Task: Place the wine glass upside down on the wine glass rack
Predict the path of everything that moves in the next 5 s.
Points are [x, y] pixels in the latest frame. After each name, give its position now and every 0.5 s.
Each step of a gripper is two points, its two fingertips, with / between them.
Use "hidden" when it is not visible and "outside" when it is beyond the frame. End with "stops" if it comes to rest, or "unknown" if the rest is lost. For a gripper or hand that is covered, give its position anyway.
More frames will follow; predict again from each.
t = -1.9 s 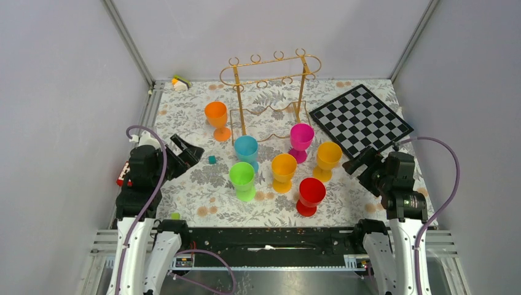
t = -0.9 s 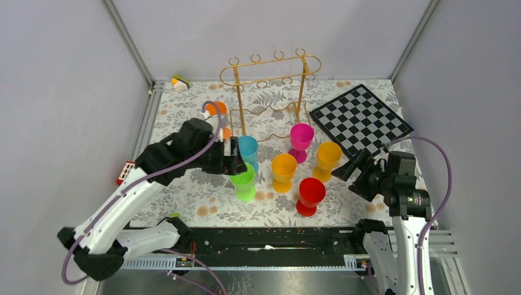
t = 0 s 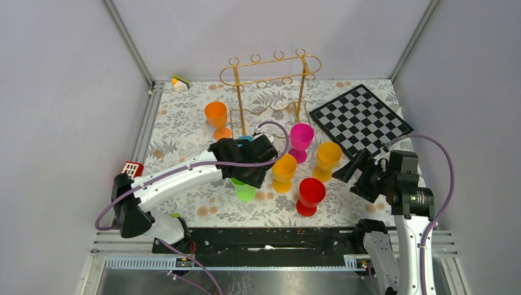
green plastic wine glass: [243, 180] [242, 180] [243, 179] [251, 171] [262, 169] [271, 171] [271, 175] [270, 177] [277, 172] [293, 162] [303, 154]
robot's left gripper: [247, 178]/[257, 182] [250, 182]/[252, 183] [248, 181]/[249, 181] [246, 175]/[246, 175] [254, 169]/[255, 169] [265, 170]/[265, 170] [266, 174]/[266, 174] [265, 174]/[266, 174] [251, 172]/[267, 174] [239, 167]/[261, 170] [219, 160]/[241, 157]
robot's right gripper: [333, 175]/[350, 188] [333, 176]/[350, 189] [332, 176]/[349, 189] [328, 176]/[344, 189] [319, 173]/[330, 183] [305, 178]/[313, 184] [298, 181]/[300, 183] [296, 184]/[296, 184] [304, 176]/[304, 176] [324, 163]/[324, 163] [340, 145]/[340, 145]

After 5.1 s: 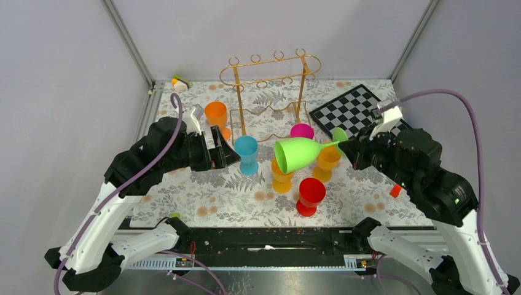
green plastic wine glass: [305, 152] [301, 149] [285, 150] [264, 166] [247, 165] [247, 160] [245, 163] [245, 161] [240, 163] [233, 165] [237, 169]
robot's left gripper: [218, 160]/[239, 157] [216, 159]/[238, 155] [207, 152]/[230, 149] [219, 150]/[236, 146] [236, 160]/[245, 153] [240, 155]/[246, 149] [246, 149]/[246, 148] [244, 150]/[245, 150] [238, 154]/[239, 154] [233, 157]/[233, 157] [236, 161]/[236, 161]
robot's right gripper: [340, 142]/[340, 142] [334, 131]/[334, 131] [313, 123]/[313, 123] [284, 135]/[284, 135] [255, 151]/[255, 151] [257, 150]/[257, 150] [254, 154]/[254, 154] [255, 165]/[264, 144] [268, 182]/[283, 156] [277, 184]/[296, 162] [270, 186]/[283, 178]

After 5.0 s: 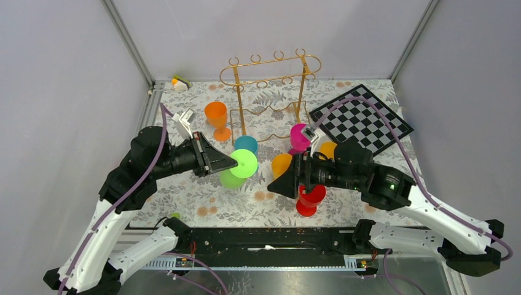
green plastic wine glass: [238, 170] [248, 170] [253, 168] [262, 171] [278, 178] [287, 176] [294, 171] [301, 165] [303, 163] [305, 157] [309, 154]
robot's left gripper: [237, 162]/[237, 161] [245, 163]/[245, 163] [246, 162]/[246, 162] [245, 166]/[250, 161] [238, 160]/[247, 156] [232, 145]/[245, 139] [224, 106]/[229, 97] [224, 86]/[226, 78] [228, 82]/[228, 81] [235, 87]/[235, 86] [231, 95]/[231, 94]
robot's right gripper: [268, 186]/[280, 179] [252, 171]/[254, 172] [252, 168]/[252, 168] [259, 176]/[259, 176] [275, 184]/[275, 184] [292, 178]/[292, 178] [295, 171]/[295, 171] [298, 168]/[298, 168] [299, 165]/[299, 165] [302, 160]/[302, 160] [305, 156]/[305, 156]

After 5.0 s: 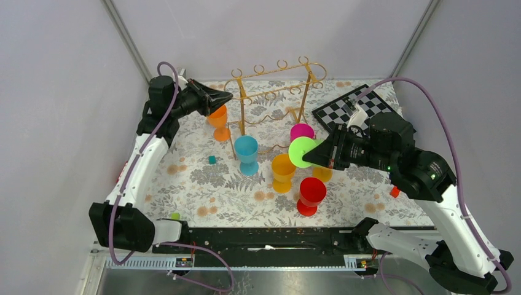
green plastic wine glass: [309, 154] [312, 144] [313, 140] [311, 143] [309, 147] [308, 148] [307, 149] [308, 146] [312, 137] [318, 129] [324, 120]
robot's left gripper: [231, 95]/[231, 94] [230, 104]/[230, 103] [227, 115]/[231, 100] [217, 124]/[227, 111] [203, 147]/[220, 143] [194, 161]/[214, 157] [195, 167]/[215, 163] [193, 164]/[213, 161] [191, 164]/[212, 160] stops
robot's right gripper: [305, 156]/[305, 156] [304, 145]/[304, 145] [307, 136]/[307, 136] [309, 135]/[309, 135] [305, 142]/[305, 142] [305, 143]/[305, 143] [304, 144]/[304, 144] [305, 141]/[305, 141] [308, 132]/[308, 132] [314, 121]/[314, 121] [325, 111]/[325, 111]

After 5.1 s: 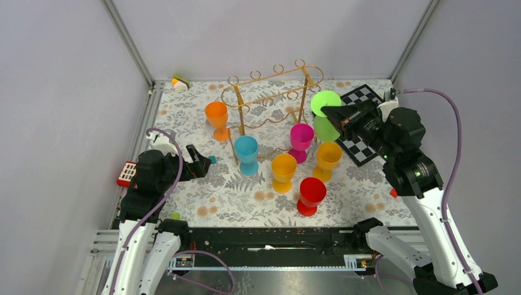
green plastic wine glass: [326, 117] [325, 119] [322, 116] [320, 114] [317, 112] [316, 109] stops
robot's right gripper: [324, 108]/[324, 108] [324, 106]/[324, 106] [321, 106]/[321, 106] [319, 104]/[319, 104] [317, 98]/[317, 98] [318, 92]/[318, 92] [316, 88]/[316, 88] stops

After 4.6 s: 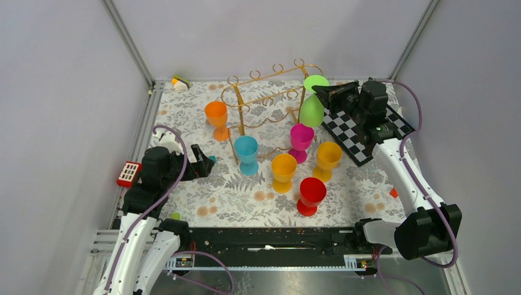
robot's right gripper: [314, 87]/[314, 87] [314, 84]/[314, 89] [314, 85]/[315, 97] [313, 83]/[314, 99] [320, 103]/[323, 119] [325, 125]/[334, 137] [333, 143]/[346, 152] [332, 145]/[345, 153] [321, 130]/[328, 138] [317, 127]/[324, 134] [315, 130]/[321, 136]

